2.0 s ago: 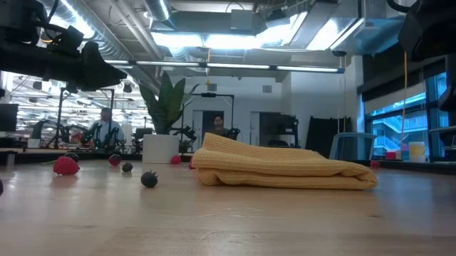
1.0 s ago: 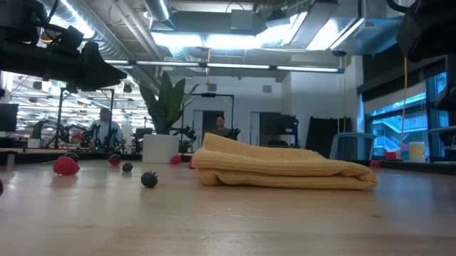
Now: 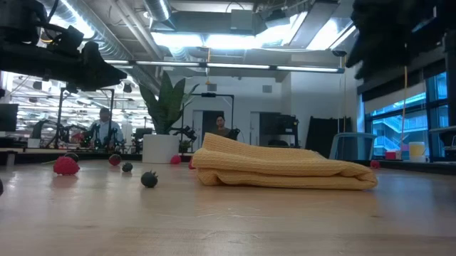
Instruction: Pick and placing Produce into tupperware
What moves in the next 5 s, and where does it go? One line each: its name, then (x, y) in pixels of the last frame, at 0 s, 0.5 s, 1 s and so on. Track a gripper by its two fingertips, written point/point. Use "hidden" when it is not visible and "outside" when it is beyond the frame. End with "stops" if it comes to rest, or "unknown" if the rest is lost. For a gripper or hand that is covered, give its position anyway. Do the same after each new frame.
robot's right gripper: (350, 70)/(358, 81) (345, 88)/(357, 93) (366, 114)/(381, 116) (352, 124)/(367, 125) (340, 117)/(358, 121) (346, 131)/(365, 133) (358, 146)/(379, 146) (367, 161)/(388, 160) (374, 166)/(395, 165) (368, 166)/(388, 167) (369, 167)/(389, 168)

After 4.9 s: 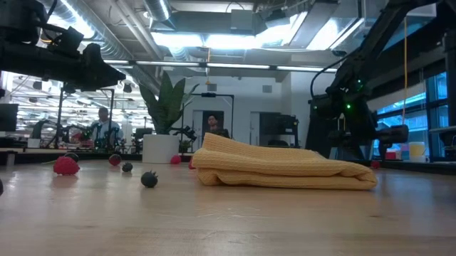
robot's right gripper: (368, 167)/(388, 167) (370, 168)/(390, 168) (376, 171)/(396, 172) stops

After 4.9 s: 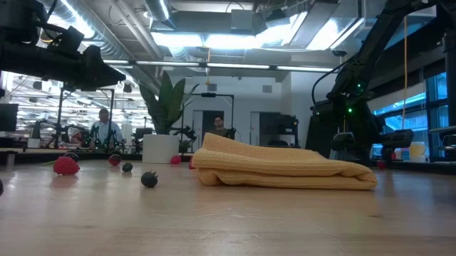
red raspberry: (380, 165) (380, 165) (380, 165) (376, 164) (363, 158) (351, 154) (340, 156) (337, 148) (368, 103) (399, 59) hidden
robot's right gripper: (375, 171)/(394, 172) (379, 171)/(393, 172) (383, 171)/(394, 172) (386, 172)/(391, 172) (364, 162)/(368, 161) (353, 157)/(358, 156) (342, 159)/(346, 158) (324, 149)/(327, 148) (313, 84)/(315, 86) (383, 57)/(383, 63) outside

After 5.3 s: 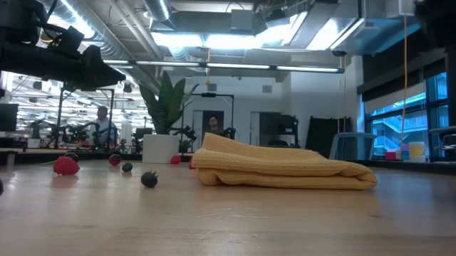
robot's right gripper: outside outside outside (446, 99)/outside (332, 112)/(345, 116) (300, 132)/(312, 135) (308, 159)/(320, 159) (304, 161)/(316, 160) (301, 165)/(314, 165) (299, 179)/(312, 177) (302, 176)/(306, 175)

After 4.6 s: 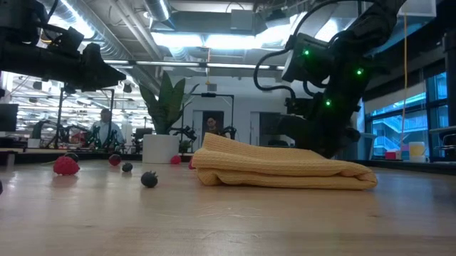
robot's right gripper: (300, 179)/(311, 177) (306, 172)/(310, 171) (403, 108)/(403, 108) outside outside outside outside (369, 95)/(381, 99) (271, 111)/(282, 111) (262, 146)/(274, 147) (263, 168)/(275, 168)

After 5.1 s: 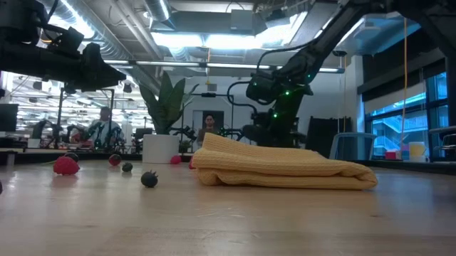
robot's right gripper: (261, 167)/(273, 167) (262, 168)/(271, 169) (267, 167)/(272, 167) (316, 99)/(321, 101) outside outside outside outside outside outside outside

